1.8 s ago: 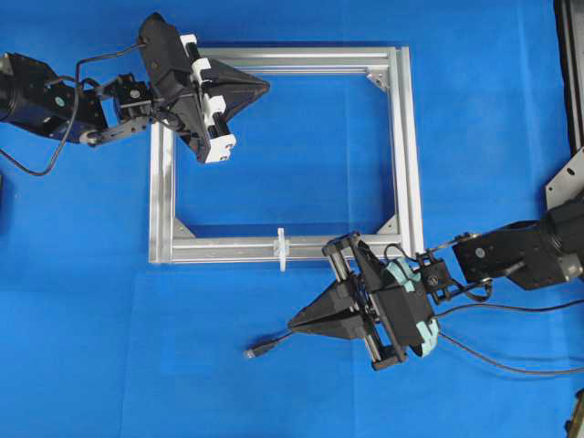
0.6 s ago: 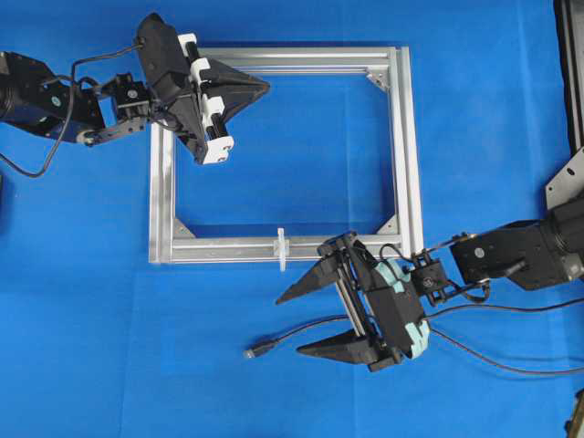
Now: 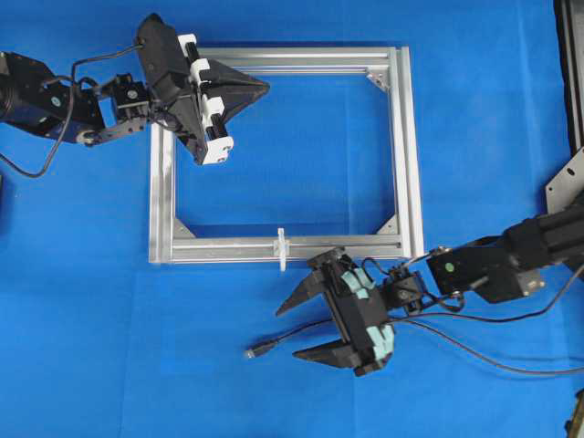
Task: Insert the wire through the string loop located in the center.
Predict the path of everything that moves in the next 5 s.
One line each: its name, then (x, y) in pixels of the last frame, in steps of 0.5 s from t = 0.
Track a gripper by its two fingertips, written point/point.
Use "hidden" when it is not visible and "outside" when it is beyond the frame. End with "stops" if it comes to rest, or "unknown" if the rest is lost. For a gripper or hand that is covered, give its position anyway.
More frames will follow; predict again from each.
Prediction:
black wire with USB plug: (415, 328) (415, 328) (414, 326) (414, 326) (414, 323) (413, 323) (413, 323) (413, 323) (413, 323) (422, 318) (443, 307)
robot's right gripper: (294, 362)/(276, 314) (288, 357)/(274, 317) (284, 337)/(283, 335) (283, 337)/(283, 335) (284, 333)/(284, 331) (286, 335)/(286, 333) (287, 335)/(286, 333) (287, 335)/(286, 333) (287, 336)/(286, 334) (289, 335)/(288, 333) (344, 317)/(343, 315)

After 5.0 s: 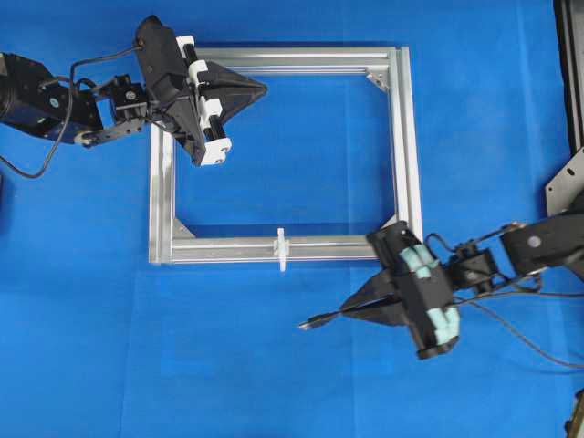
black wire with USB plug: (443, 307) (447, 281) (442, 252) (442, 252) (442, 252) (442, 252) (442, 252) (442, 252) (442, 252) (431, 257) (420, 262)
robot's right gripper: (345, 317)/(345, 315) (348, 285)/(347, 283) (339, 246)/(338, 244) (339, 246)/(338, 244) (339, 246)/(338, 244) (338, 246)/(338, 244) (338, 246)/(338, 244) (339, 246)/(338, 244) (339, 246)/(338, 244) (323, 249)/(323, 247) (291, 254)/(291, 252)

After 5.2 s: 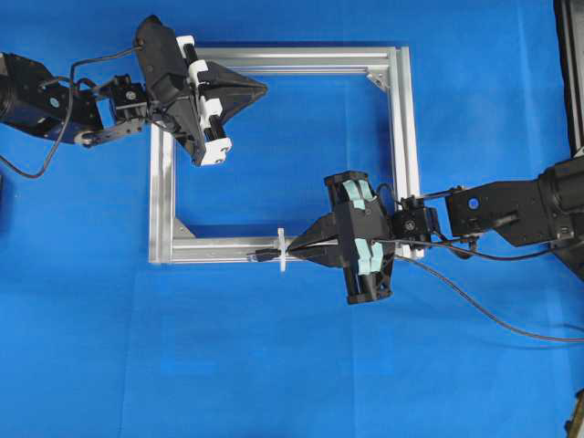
robot's left gripper: (261, 93)/(262, 97) (264, 106)/(265, 110) (273, 190)/(273, 194) (268, 224)/(268, 228) (268, 215)/(265, 255) (268, 210)/(264, 272) (270, 219)/(265, 279) (265, 223)/(261, 281) (265, 223)/(261, 281) (264, 232)/(262, 272) (264, 249)/(263, 258)

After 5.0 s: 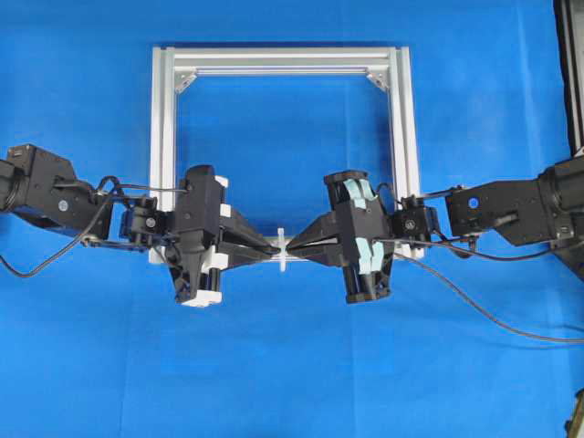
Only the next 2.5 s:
black wire with USB plug: (416, 264) (416, 265) (407, 273) (369, 300) (364, 303) (359, 306)
robot's left gripper: (264, 249)/(263, 258) (264, 249)/(263, 258) (242, 247)/(241, 256) (171, 248)/(169, 258) (130, 249)/(128, 258) (129, 248)/(127, 259)
robot's right gripper: (289, 253)/(289, 251) (292, 272)/(287, 235) (295, 283)/(288, 225) (300, 282)/(293, 223) stops

